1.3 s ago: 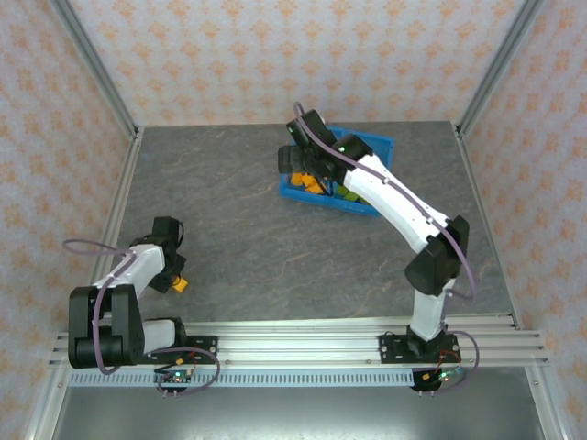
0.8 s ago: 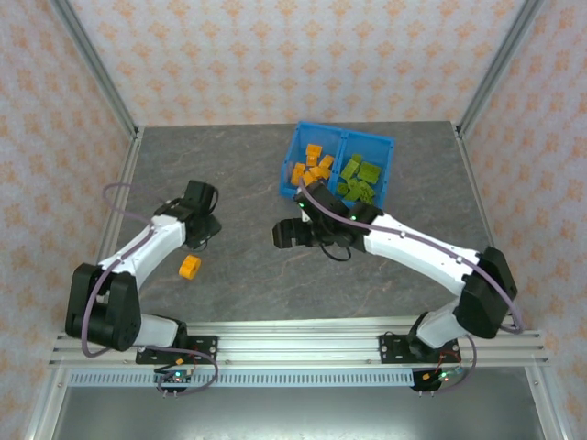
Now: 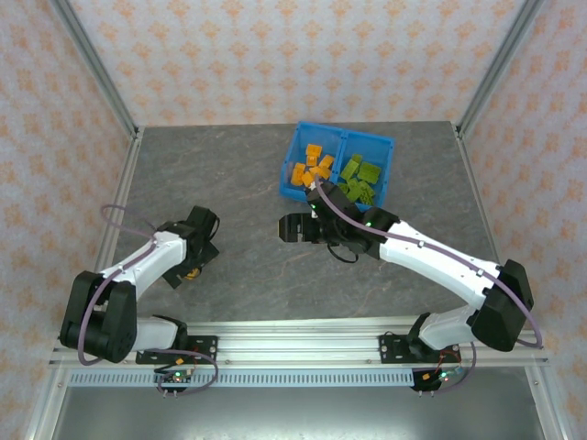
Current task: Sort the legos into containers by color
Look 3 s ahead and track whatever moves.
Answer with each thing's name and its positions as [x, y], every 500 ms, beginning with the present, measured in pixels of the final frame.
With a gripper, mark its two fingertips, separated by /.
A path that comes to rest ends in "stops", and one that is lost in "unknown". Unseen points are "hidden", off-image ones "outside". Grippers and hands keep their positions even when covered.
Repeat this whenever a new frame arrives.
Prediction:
orange lego brick: [191, 269] [193, 268] hidden hidden [311, 173] stops
robot's left gripper: [176, 277]/[203, 256] [185, 273]/[198, 259] [234, 201]/[253, 192] [302, 161]/[322, 158] [287, 157]/[320, 154] [198, 204]/[235, 203] [162, 225]/[196, 219]
robot's right gripper: [284, 228]/[313, 227] [289, 226]/[318, 225] [310, 225]/[340, 228] [345, 226]/[375, 236] [363, 220]/[395, 233] [429, 220]/[459, 240] [409, 207]/[439, 219]

